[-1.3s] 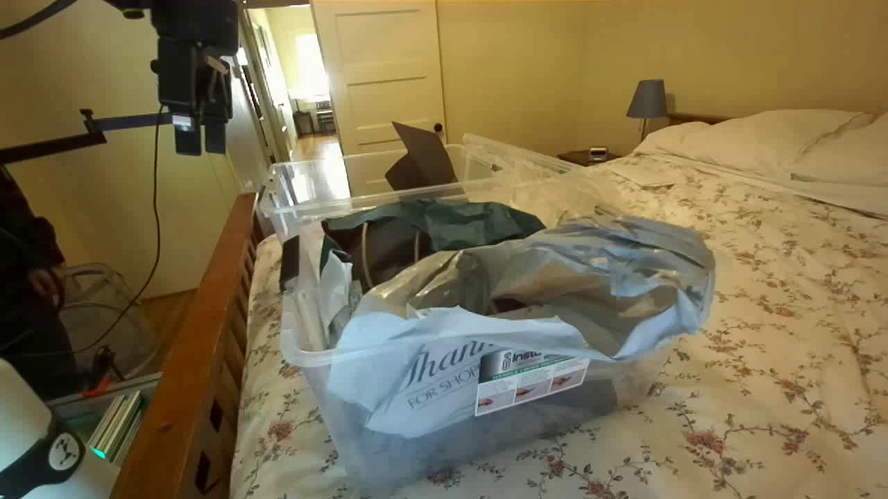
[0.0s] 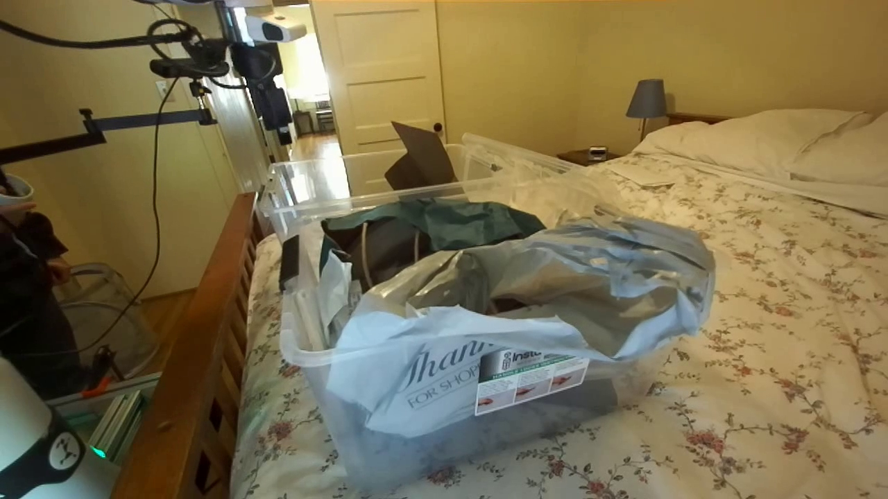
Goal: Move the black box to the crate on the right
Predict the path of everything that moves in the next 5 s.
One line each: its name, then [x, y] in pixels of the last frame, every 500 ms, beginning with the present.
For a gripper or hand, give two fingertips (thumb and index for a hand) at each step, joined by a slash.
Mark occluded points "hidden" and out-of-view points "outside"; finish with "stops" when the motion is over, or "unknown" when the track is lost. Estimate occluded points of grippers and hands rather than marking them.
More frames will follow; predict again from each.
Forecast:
gripper: [288, 143]/[275, 130] [290, 148]/[275, 134] [310, 177]/[301, 159] [359, 198]/[348, 182] [378, 195]/[367, 180] [384, 223]/[372, 205] [373, 236]/[364, 215] [353, 222]/[350, 197] [354, 217]/[352, 198] [386, 218]/[378, 195] [383, 232]/[377, 212]

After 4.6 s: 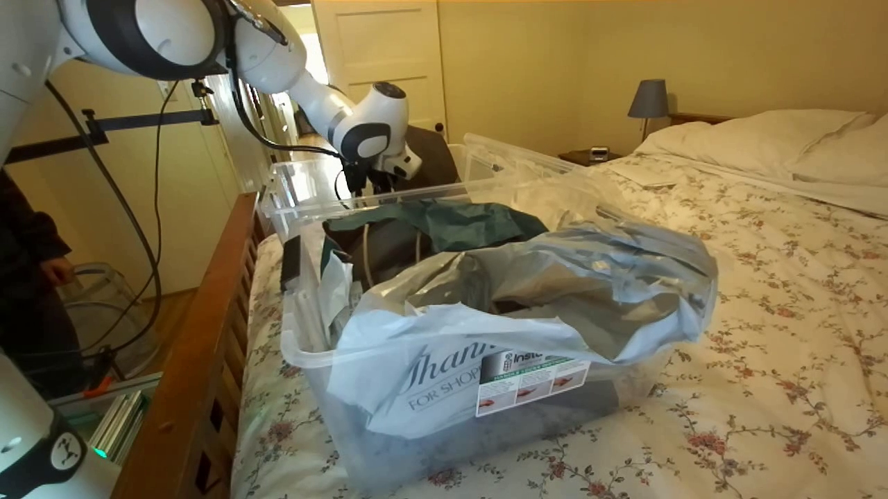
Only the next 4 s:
black Gillette razor box: hidden hidden hidden hidden hidden [398, 165] [380, 132] [378, 143] [392, 195]
human hand: [71, 269]/[65, 283] [71, 269]/[65, 284] [72, 269]/[66, 284] [72, 270]/[66, 285] [70, 273]/[65, 287] [70, 277]/[64, 291] [70, 283]/[62, 299] stops
gripper: [385, 222]/[377, 200] [381, 232]/[376, 210] [369, 227]/[367, 204] [362, 223]/[360, 207] [380, 190]/[379, 184] [399, 163]/[398, 157] [385, 126]/[385, 122] [366, 128]/[369, 128] [388, 197]/[389, 196]

